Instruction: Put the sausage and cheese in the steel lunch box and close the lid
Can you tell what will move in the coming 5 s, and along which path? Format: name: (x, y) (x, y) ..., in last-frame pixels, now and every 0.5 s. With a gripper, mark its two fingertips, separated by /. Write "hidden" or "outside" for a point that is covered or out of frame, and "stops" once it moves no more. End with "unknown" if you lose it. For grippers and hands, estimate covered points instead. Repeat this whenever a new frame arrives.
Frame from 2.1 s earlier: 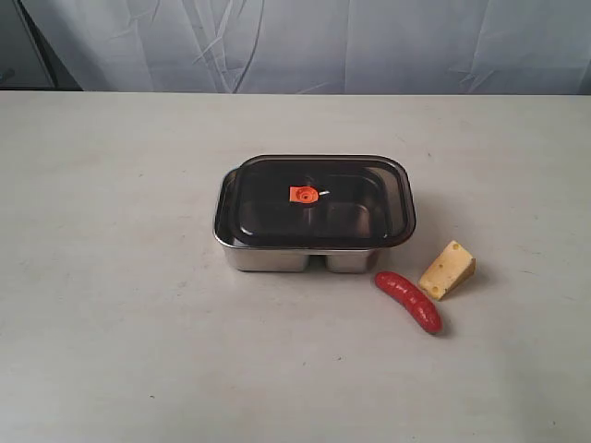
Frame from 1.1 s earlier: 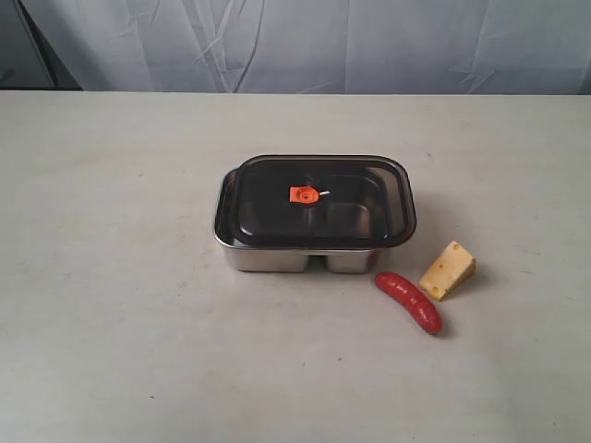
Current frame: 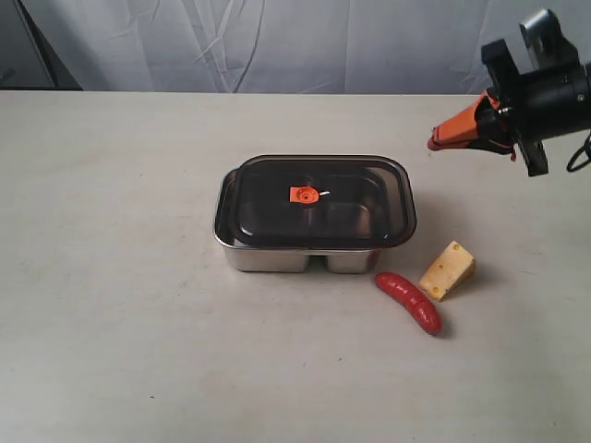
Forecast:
dark translucent lid with orange valve: (322, 201) (322, 201) (318, 200) (309, 190) (397, 150) (547, 93) (588, 217) (567, 318) (552, 340) stops
robot's right gripper: (433, 139)/(433, 139) (420, 177)/(435, 203) (379, 196)/(394, 214) (380, 192)/(389, 203) (377, 119)/(383, 130) (564, 63)/(581, 57) outside (521, 354)/(541, 347) (468, 353)/(521, 339) (393, 315)/(437, 303) (392, 318)/(432, 307)

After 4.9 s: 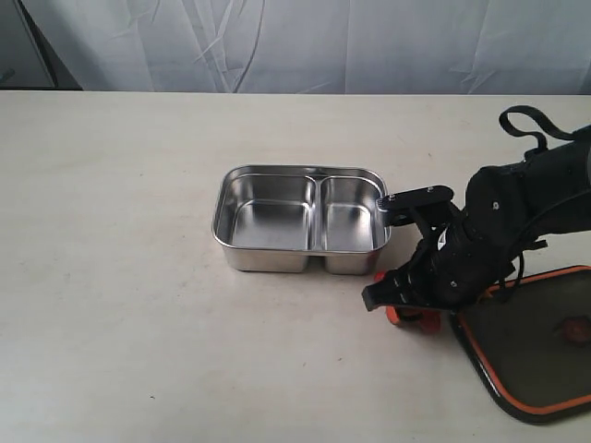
red sausage: (411, 301) (413, 318) (368, 239) (279, 193) (266, 216) (265, 238) stops
yellow cheese wedge: hidden hidden (448, 270) (448, 270) (448, 270) (448, 270) (448, 270) (448, 270) (441, 268) (436, 260) (449, 255)
robot's right gripper: (391, 318)/(433, 307) (405, 334)/(431, 326) (355, 242)/(384, 237) (264, 216)/(287, 206) (255, 230)/(291, 214) (360, 193)/(402, 163) (408, 247)/(463, 243) (437, 261)/(493, 263) (418, 267)/(470, 276) (415, 249)/(464, 256) (430, 247)/(465, 249)

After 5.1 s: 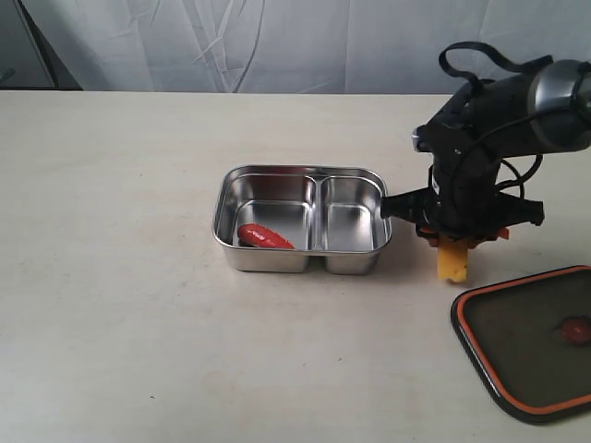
dark translucent lid with orange valve: (550, 340) (550, 340) (550, 340) (550, 340) (550, 340) (550, 340) (553, 348) (554, 353) (518, 300) (384, 190) (278, 148)
yellow cheese wedge: (452, 255) (402, 231) (362, 214) (361, 224) (352, 232) stops
robot's left gripper: outside outside outside outside outside outside outside outside (59, 336)/(59, 350) (71, 364)/outside (27, 288)/(54, 369)
robot's right gripper: (436, 240)/(471, 241) (388, 155)/(425, 154) (346, 203)/(377, 199) (342, 207)/(380, 202) (378, 208)/(426, 202) (471, 393)/(521, 382) (476, 403)/(525, 392) (488, 396)/(503, 393) (455, 334)/(471, 333) (330, 186)/(342, 192) (234, 143)/(246, 153)

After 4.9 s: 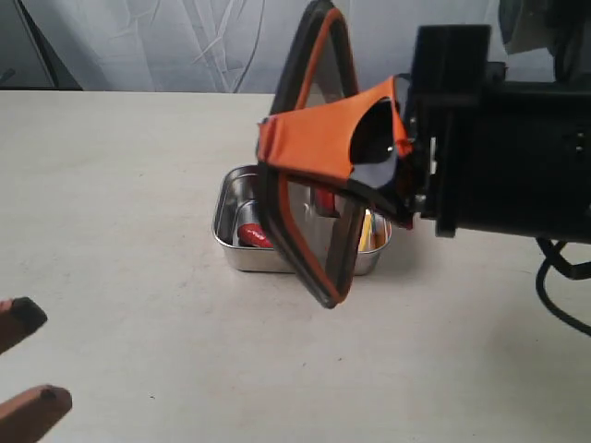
dark translucent lid with orange valve: (314, 155) (137, 120) (120, 100) (100, 124) (87, 111) (60, 82) (42, 117) (35, 134) (32, 134) hidden hidden
robot's left gripper: (44, 312)/(61, 399) outside/(24, 314) (25, 161)/(66, 220) (42, 149)/(79, 215) (24, 136)/(39, 152) outside outside/(10, 145) outside/(14, 157) (1, 145)/(19, 163) (8, 149)/(30, 172) (12, 150)/(36, 177)
robot's right gripper: (266, 136)/(277, 147) (33, 65)/(62, 79) (1, 34)/(31, 49) outside outside outside/(5, 206) outside outside outside outside outside/(1, 155)

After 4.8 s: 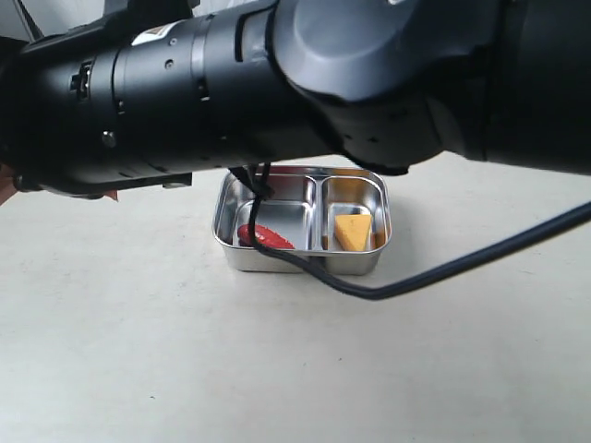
dark translucent lid with orange valve: hidden hidden (53, 157) (61, 172) (71, 189) (75, 201) (86, 210) (125, 209) (181, 170) (248, 104) (296, 90)
robot's left gripper: (9, 148)/(33, 174) (14, 151)/(38, 178) (27, 161)/(44, 182) (29, 165)/(46, 186) (42, 172)/(64, 202) (53, 191)/(72, 220) (69, 212)/(85, 242) (73, 211)/(91, 247) (59, 178)/(98, 254) outside/(32, 152) (64, 119)/(104, 123)
robot's right gripper: outside outside/(2, 156) outside/(25, 169) outside/(39, 169) (29, 129)/(88, 147) (45, 168)/(96, 185) (64, 199)/(118, 213) (80, 190)/(132, 204) (160, 185)/(175, 186) (262, 76)/(273, 82) (342, 71)/(347, 80)

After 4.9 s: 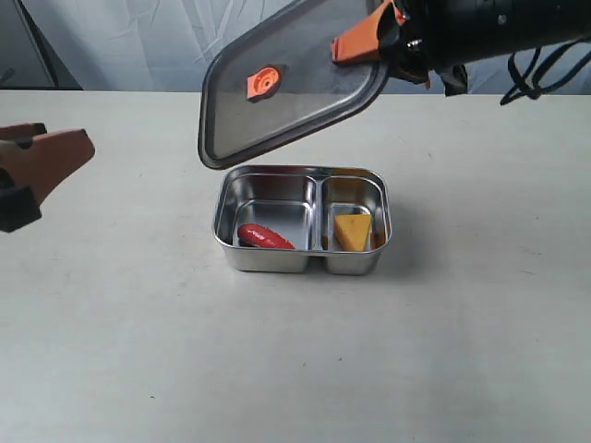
dark translucent lid with orange valve: (295, 81) (299, 115) (302, 148) (303, 171) (298, 172) (293, 174) (294, 179) (300, 187) (307, 192) (318, 201) (326, 211)
red sausage: (265, 238) (265, 238) (265, 238) (265, 238) (265, 238) (265, 238) (265, 239) (266, 240) (269, 240) (276, 241) (281, 241)
yellow cheese wedge: (352, 232) (352, 232) (352, 232) (352, 232) (352, 232) (352, 232) (352, 233) (353, 236) (359, 240) (366, 244) (371, 246)
steel two-compartment lunch box: (302, 219) (302, 219) (302, 219) (302, 219) (302, 219) (302, 219) (303, 220) (304, 222) (308, 224) (317, 227) (323, 230)
robot's left gripper: (52, 137)/(92, 143) (92, 121)/(132, 128) (133, 150)/(169, 156) (157, 160)/(189, 164) (157, 159)/(189, 164) (158, 158)/(189, 164) (158, 158)/(190, 164) (256, 179)/(256, 179) (269, 223)/(269, 223) (281, 228)/(281, 228) (280, 233)/(280, 233)
robot's right gripper: (334, 50)/(341, 59) (343, 104)/(346, 112) (348, 162)/(351, 169) (349, 161)/(353, 169) (349, 167)/(353, 175) (342, 165)/(345, 174) (348, 182)/(352, 190) (354, 194)/(359, 201) (359, 202)/(366, 210) (367, 205)/(383, 219) (380, 200)/(412, 219)

